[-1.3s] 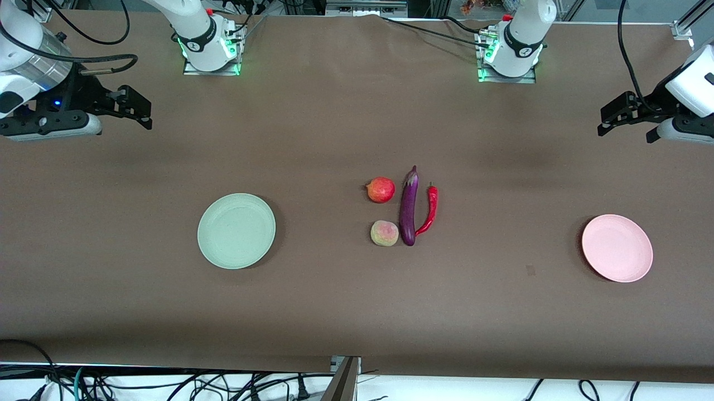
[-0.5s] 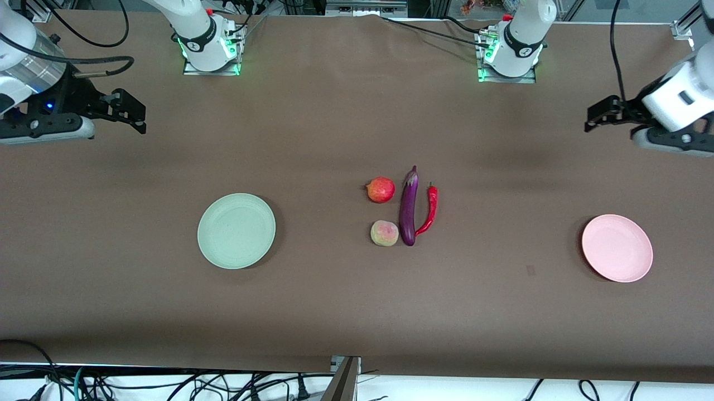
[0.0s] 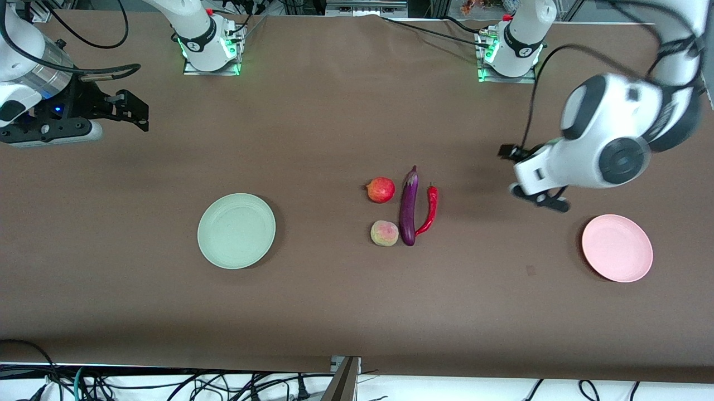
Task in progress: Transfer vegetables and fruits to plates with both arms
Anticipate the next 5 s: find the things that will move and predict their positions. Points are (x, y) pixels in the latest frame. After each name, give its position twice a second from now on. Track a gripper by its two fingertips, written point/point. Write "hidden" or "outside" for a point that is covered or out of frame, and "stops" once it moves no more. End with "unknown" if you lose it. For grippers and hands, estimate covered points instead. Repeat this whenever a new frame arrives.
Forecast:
red pomegranate: (380, 190) (380, 190) (380, 190) (380, 190) (380, 190) (380, 190) (380, 190) (370, 194) (311, 210) (245, 229) (228, 239)
red chili pepper: (430, 211) (430, 211) (430, 211) (430, 211) (463, 214) (520, 225) (580, 238) (611, 245) stops
robot's left gripper: (506, 154)/(538, 166) (445, 200)/(473, 214) (423, 207)/(450, 218) (424, 208)/(442, 216) (456, 215)/(461, 216) (554, 224)/(560, 227) (620, 234)/(626, 239) (619, 244)/(637, 259) (588, 219)/(614, 243) (491, 201)/(517, 219) (394, 200)/(424, 206)
robot's right gripper: (100, 133)/(146, 129) (100, 131)/(146, 126) (145, 143)/(187, 136) (261, 181)/(297, 182) (329, 192)/(360, 199) (361, 187)/(388, 197) (368, 189)/(394, 199) (369, 196)/(390, 204) (301, 212)/(327, 217) (220, 239)/(245, 239) (217, 240)/(249, 241)

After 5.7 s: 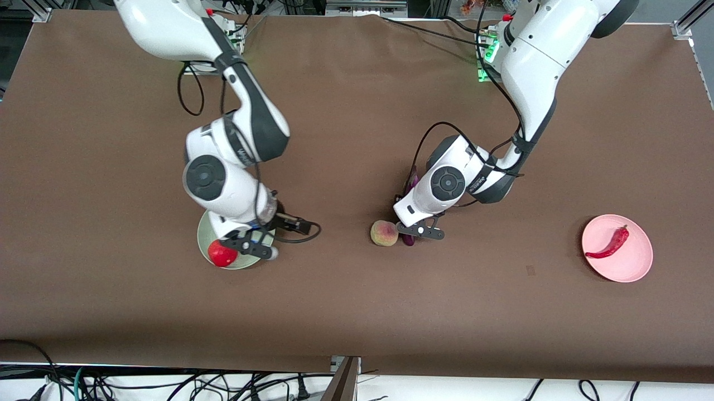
red pomegranate: (222, 253) (234, 254) (240, 250) stops
pale pink peach: (384, 233) (384, 233) (384, 233) (384, 233) (384, 233) (384, 233) (375, 234) (325, 238) (245, 235) (238, 221) (226, 223)
purple eggplant: (408, 207) (422, 207) (519, 207) (625, 221) (617, 238) (609, 252) (599, 251) stops
robot's left gripper: (400, 207)/(424, 212) (416, 209)/(428, 211) (512, 206)/(524, 211) (618, 218)/(629, 226) (624, 238)/(635, 247) (617, 236)/(639, 254) (612, 234)/(641, 258) (603, 234)/(634, 259) (573, 218)/(608, 238) (575, 177)/(622, 190) (615, 155)/(663, 158)
robot's right gripper: (272, 222)/(303, 231) (326, 222)/(354, 232) (346, 224)/(375, 233) (367, 227)/(394, 235) (371, 227)/(398, 236) (371, 226)/(398, 234) (371, 229)/(393, 236) (308, 239)/(335, 244) (228, 234)/(255, 234) (226, 217)/(251, 217) (210, 223)/(241, 224)

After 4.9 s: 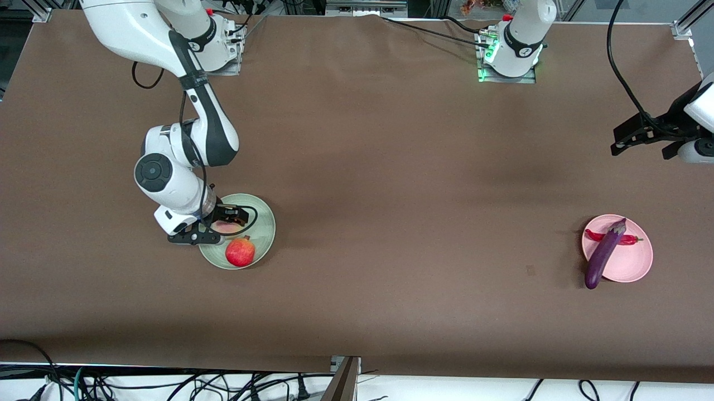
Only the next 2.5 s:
robot's left gripper: (613, 152)/(661, 155) (600, 152)/(646, 156) (589, 144)/(634, 148) stops
robot's right gripper: (211, 222)/(241, 223) (195, 213)/(229, 213) (134, 158)/(175, 156) (119, 130)/(161, 128) (113, 133)/(156, 130) (112, 133)/(156, 131)

